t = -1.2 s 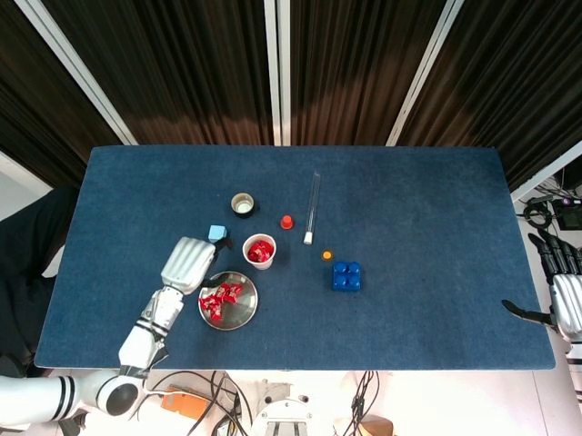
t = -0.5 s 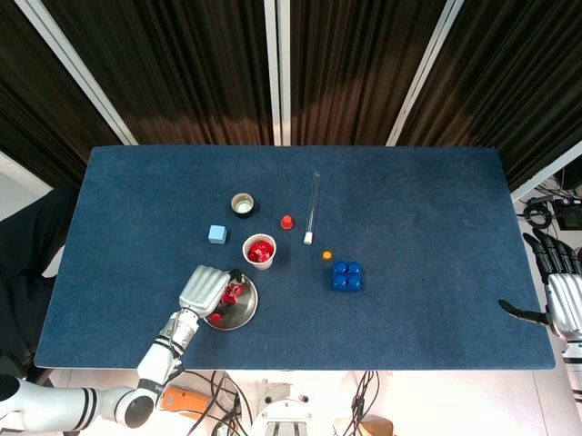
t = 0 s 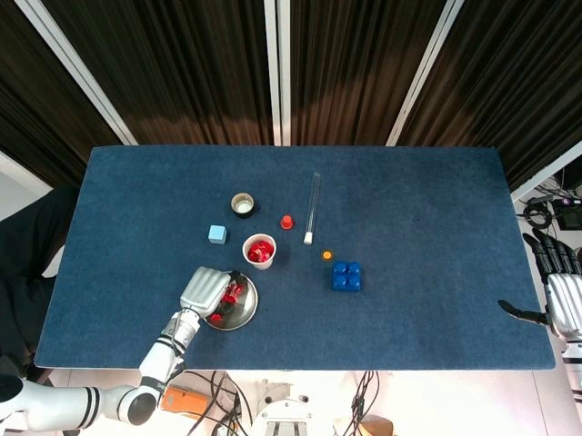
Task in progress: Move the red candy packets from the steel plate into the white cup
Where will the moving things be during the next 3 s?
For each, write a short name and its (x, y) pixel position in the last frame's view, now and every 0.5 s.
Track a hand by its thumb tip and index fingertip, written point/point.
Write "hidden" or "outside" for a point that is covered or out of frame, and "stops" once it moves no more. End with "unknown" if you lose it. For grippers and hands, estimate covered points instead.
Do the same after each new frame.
red candy packet: (235, 290) (232, 292) (235, 288) (254, 256) (260, 244) stops
left robot hand: (232, 307)/(243, 283) (229, 302)/(238, 283) (233, 296)/(238, 280) (253, 265)/(257, 248) (259, 253)/(260, 237) (251, 250)/(252, 225) (189, 265)/(183, 227)

